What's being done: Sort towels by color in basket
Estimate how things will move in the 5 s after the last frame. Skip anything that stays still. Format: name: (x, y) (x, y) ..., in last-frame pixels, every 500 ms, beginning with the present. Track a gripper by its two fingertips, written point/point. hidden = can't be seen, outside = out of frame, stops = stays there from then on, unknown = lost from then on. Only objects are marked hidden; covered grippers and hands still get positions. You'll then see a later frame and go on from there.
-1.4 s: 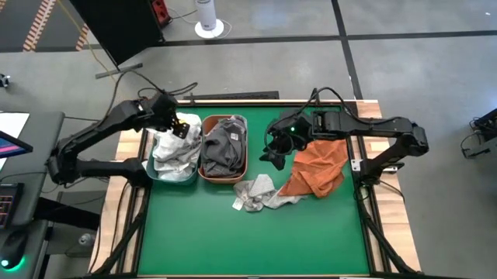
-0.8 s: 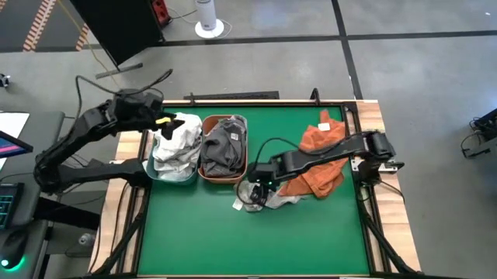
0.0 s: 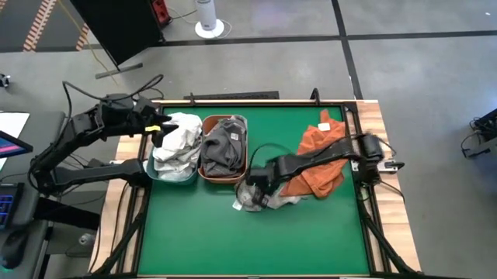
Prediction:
light grey towel: (263, 195) (254, 166) (244, 136) (234, 119) (224, 110) (211, 111) (193, 128) (179, 142) (177, 146) stops
robot's left gripper: (172, 120)/(178, 127) (194, 112)/(196, 122) (235, 114)/(235, 125) (245, 105)/(246, 115) (236, 97)/(236, 97) (196, 99)/(196, 99) (168, 116)/(168, 116) (170, 136)/(170, 136) (179, 151)/(179, 151) (171, 149)/(176, 152) (177, 133)/(181, 138)
robot's right gripper: (263, 191)/(263, 190) (251, 143)/(251, 143) (241, 112)/(241, 112) (238, 115)/(238, 113) (238, 120)/(238, 117) (240, 128)/(241, 123) (241, 119)/(241, 115) stops

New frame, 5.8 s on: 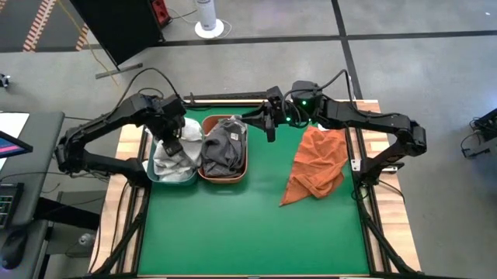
orange towel: (318, 160) (318, 160) (318, 160) (318, 160) (318, 160) (318, 160) (318, 160) (318, 161) (296, 177) (271, 144) (248, 121)
robot's left gripper: (171, 140)/(175, 145) (194, 131)/(196, 137) (175, 151)/(178, 156) (179, 152)/(182, 157) (175, 142)/(180, 150) (194, 112)/(200, 119) (195, 108)/(200, 116) (191, 116)/(196, 123) (184, 110)/(189, 118) (189, 102)/(194, 111) (187, 85)/(191, 94)
robot's right gripper: (242, 120)/(242, 116) (242, 119)/(243, 115) (241, 126)/(241, 122) (242, 129)/(243, 124) (248, 130)/(249, 126) (295, 143)/(301, 138) (326, 145)/(332, 136) (329, 151)/(331, 146) (299, 151)/(299, 151) (277, 110)/(276, 110) (260, 91)/(260, 91)

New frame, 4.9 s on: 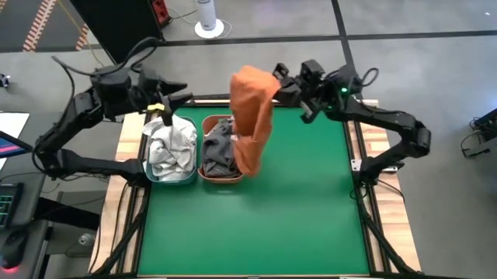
orange towel: (252, 117) (233, 124) (222, 120) (227, 127) (227, 133) (227, 142) (229, 149) (233, 148) stops
robot's left gripper: (188, 86)/(192, 95) (186, 89)/(190, 98) (178, 88)/(182, 96) (178, 89)/(182, 97) (178, 89)/(182, 98) (179, 92)/(183, 101) (188, 94)/(193, 102) (189, 92)/(193, 101) (189, 93)/(194, 102) (189, 93)/(193, 101) (181, 91)/(186, 100)
robot's right gripper: (269, 90)/(269, 90) (232, 83)/(232, 82) (218, 87)/(218, 87) (222, 92)/(222, 92) (215, 104)/(215, 104) (227, 142)/(227, 142) (243, 166)/(245, 162) (238, 153)/(240, 148) (248, 155)/(252, 143) (220, 137)/(224, 124) (234, 159)/(237, 147)

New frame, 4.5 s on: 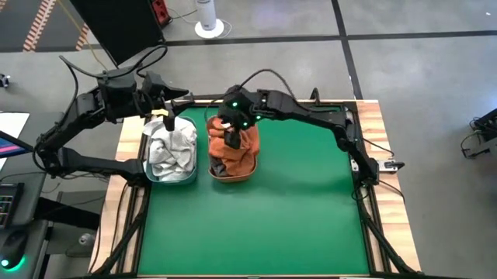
robot's left gripper: (189, 93)/(193, 101) (181, 91)/(186, 100) (177, 89)/(182, 98) (174, 91)/(179, 101) (194, 113)/(198, 122) (213, 129)/(217, 136) (223, 126)/(228, 133) (236, 132)/(239, 139) (236, 138)/(239, 145) (232, 135)/(235, 142) (234, 130)/(238, 137)
robot's right gripper: (220, 137)/(224, 124) (234, 159)/(237, 147) (228, 133)/(232, 120) (213, 152)/(216, 141) (226, 130)/(229, 120) (245, 140)/(247, 130) (242, 156)/(243, 146) (242, 159)/(245, 151) (246, 160)/(249, 152) (243, 156)/(246, 148) (243, 154)/(246, 146)

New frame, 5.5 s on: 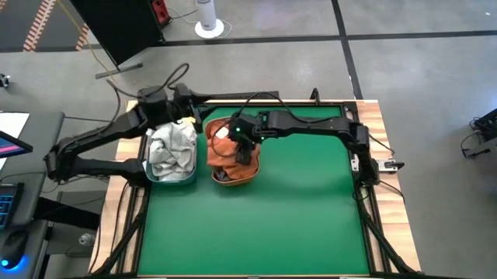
robot's left gripper: (214, 98)/(219, 106) (211, 92)/(215, 101) (218, 121)/(222, 128) (221, 144)/(226, 149) (221, 117)/(226, 124) (218, 102)/(223, 110) (206, 118)/(210, 126) (195, 140)/(197, 146) (186, 144)/(187, 147) (188, 152)/(188, 154) (190, 159)/(190, 159)
robot's right gripper: (236, 149)/(238, 141) (243, 150)/(245, 145) (238, 134)/(240, 128) (237, 146)/(239, 140) (235, 148)/(237, 142) (242, 160)/(244, 154) (245, 125)/(247, 120) (279, 127)/(281, 124) (319, 119)/(319, 117) (325, 132)/(324, 131) (321, 139)/(320, 137)

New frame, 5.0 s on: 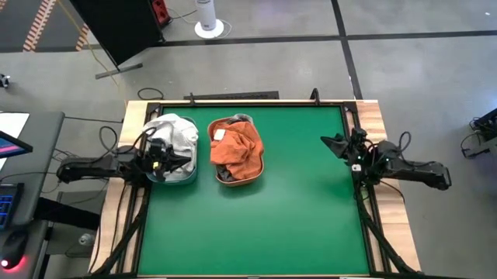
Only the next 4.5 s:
robot's right gripper: (322, 139)/(320, 138) (321, 138)/(320, 137) (311, 149)/(311, 146) stops

